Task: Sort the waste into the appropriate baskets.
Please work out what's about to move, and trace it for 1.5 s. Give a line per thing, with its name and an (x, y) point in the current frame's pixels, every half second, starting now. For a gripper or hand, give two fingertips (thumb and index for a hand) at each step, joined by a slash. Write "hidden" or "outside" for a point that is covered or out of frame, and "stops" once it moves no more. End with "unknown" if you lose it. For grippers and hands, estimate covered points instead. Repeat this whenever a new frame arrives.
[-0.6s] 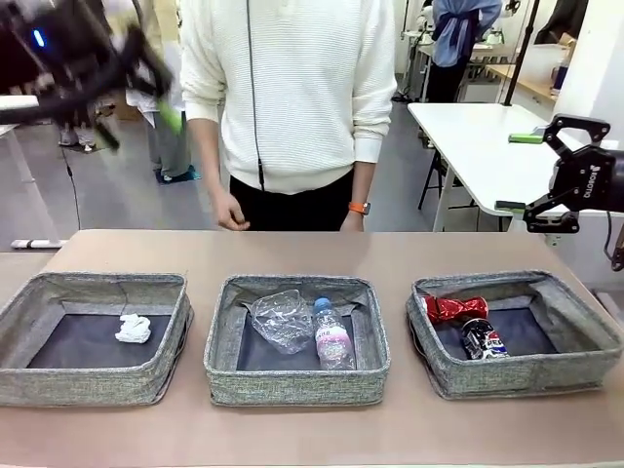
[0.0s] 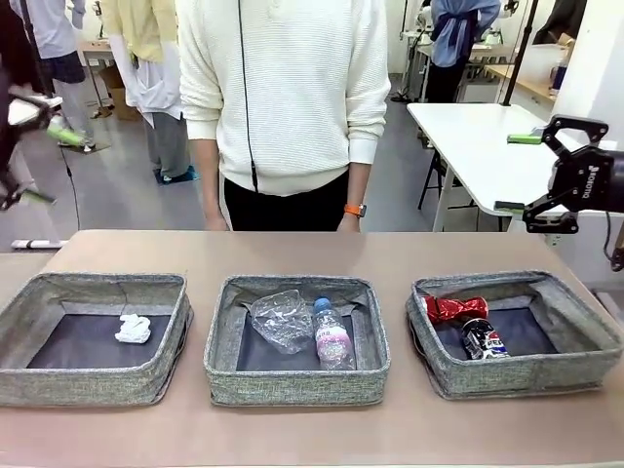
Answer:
hand on the left: (231, 241)/(226, 251) (240, 243)/(235, 253) (268, 243)/(262, 254) (260, 242)/(254, 253)
hand on the right: (335, 243)/(340, 254) (350, 246)/(355, 256) (375, 250)/(380, 260) (371, 252)/(376, 262)
robot's left gripper: (77, 148)/(55, 201) (90, 144)/(66, 197) stops

